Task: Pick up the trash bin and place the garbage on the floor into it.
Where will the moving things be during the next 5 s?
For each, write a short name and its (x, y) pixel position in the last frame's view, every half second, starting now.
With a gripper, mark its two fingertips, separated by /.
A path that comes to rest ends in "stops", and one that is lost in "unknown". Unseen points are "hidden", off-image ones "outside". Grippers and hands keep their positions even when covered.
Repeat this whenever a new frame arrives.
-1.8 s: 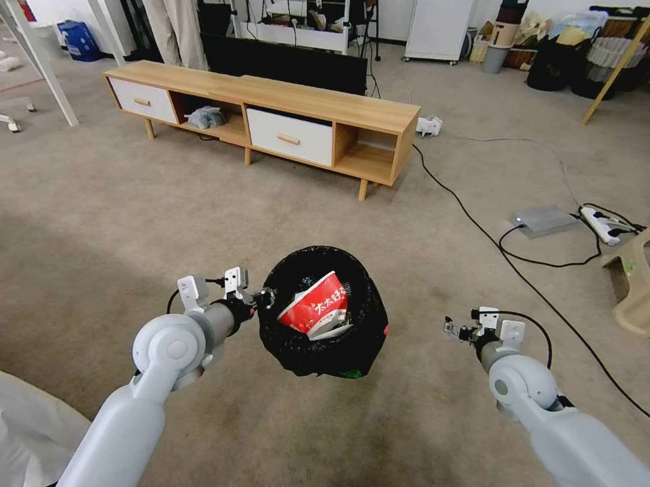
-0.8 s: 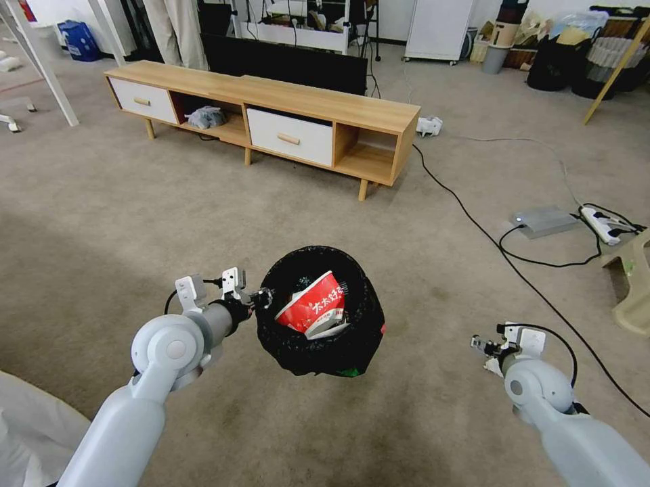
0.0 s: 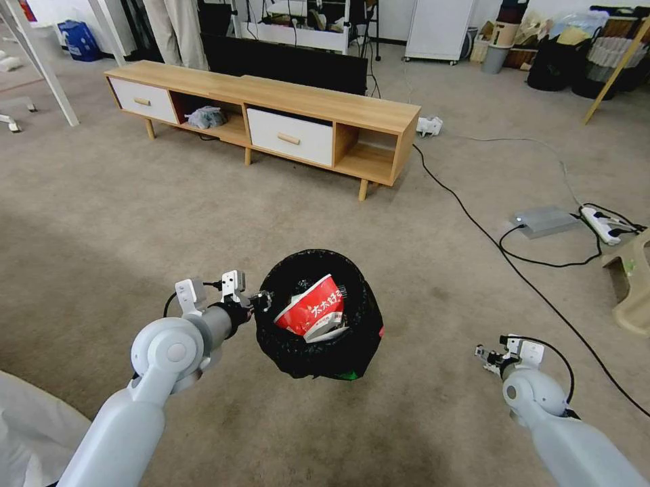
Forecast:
crumpled white tissue: (501, 364) (501, 364) (501, 364) (501, 364) (502, 363) (503, 360) (503, 359) (495, 338) (478, 300) (453, 252) (418, 240)
robot's right gripper: (521, 357)/(481, 345) (519, 361)/(480, 349) (525, 365)/(486, 353) (521, 370)/(483, 359) (513, 367)/(488, 360) (499, 360)/(495, 359) (496, 359)/(496, 359) (497, 352)/(497, 352) (492, 328)/(492, 328) (473, 286)/(472, 286) (453, 251)/(453, 251)

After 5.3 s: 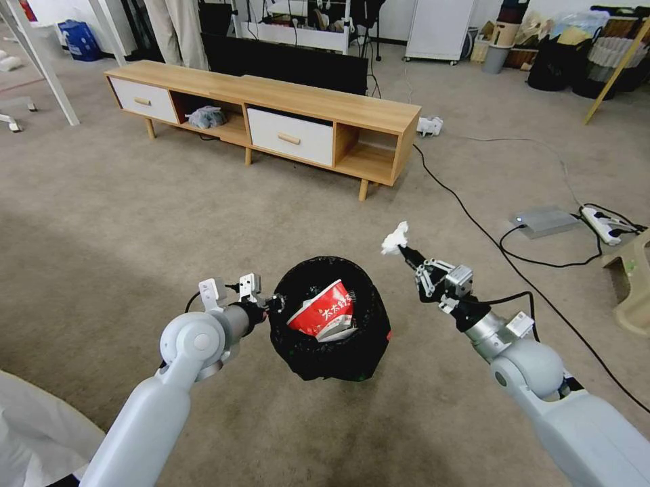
black-lined trash bin: (329, 319) (337, 319) (346, 318) (359, 323) (359, 324) (360, 325) (374, 319) (389, 313) (403, 307) (400, 307) (397, 306)
crumpled white tissue: (395, 238) (376, 263) (365, 283) (367, 285) (374, 280) (381, 275) (386, 273) (392, 270) (397, 268) (402, 276) (407, 285)
robot's left gripper: (283, 295)/(283, 295) (294, 297)/(294, 297) (302, 295)/(302, 295) (319, 297)/(319, 297) (320, 298)/(320, 298) (318, 298)/(319, 298) (317, 298)/(318, 298) (321, 293)/(322, 293) (364, 281)/(364, 281) (367, 277)/(367, 277) (357, 279)/(358, 279)
robot's right gripper: (429, 237)/(428, 237) (391, 262)/(391, 262) (375, 287)/(375, 287) (375, 294)/(375, 294) (378, 286)/(375, 291) (387, 271)/(370, 297) (396, 264)/(369, 305) (398, 263)/(371, 303) (403, 260)/(376, 300) (409, 264)/(382, 303) (415, 280)/(387, 312)

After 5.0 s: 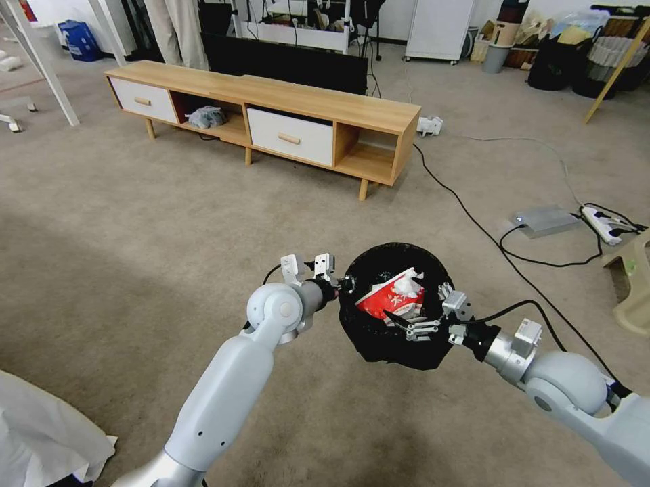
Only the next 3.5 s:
black-lined trash bin: (397, 306) (388, 304) (378, 301) (366, 298) (340, 290) (316, 280) (292, 263) (284, 256)
crumpled white tissue: (407, 285) (386, 292) (364, 298) (342, 303) (318, 299) (294, 292) (271, 279) (263, 274)
robot's left gripper: (357, 279)/(358, 279) (353, 279)/(353, 279) (347, 275)/(347, 275) (325, 277)/(325, 276) (301, 269)/(301, 269) (272, 259)/(273, 259) (246, 242)/(247, 241) (236, 236)/(236, 236)
robot's right gripper: (415, 280)/(387, 312) (431, 291)/(405, 325) (433, 258)/(404, 293) (428, 219)/(393, 256) (448, 191)/(406, 225) (482, 177)/(432, 202) (515, 190)/(462, 202) (526, 222)/(473, 231)

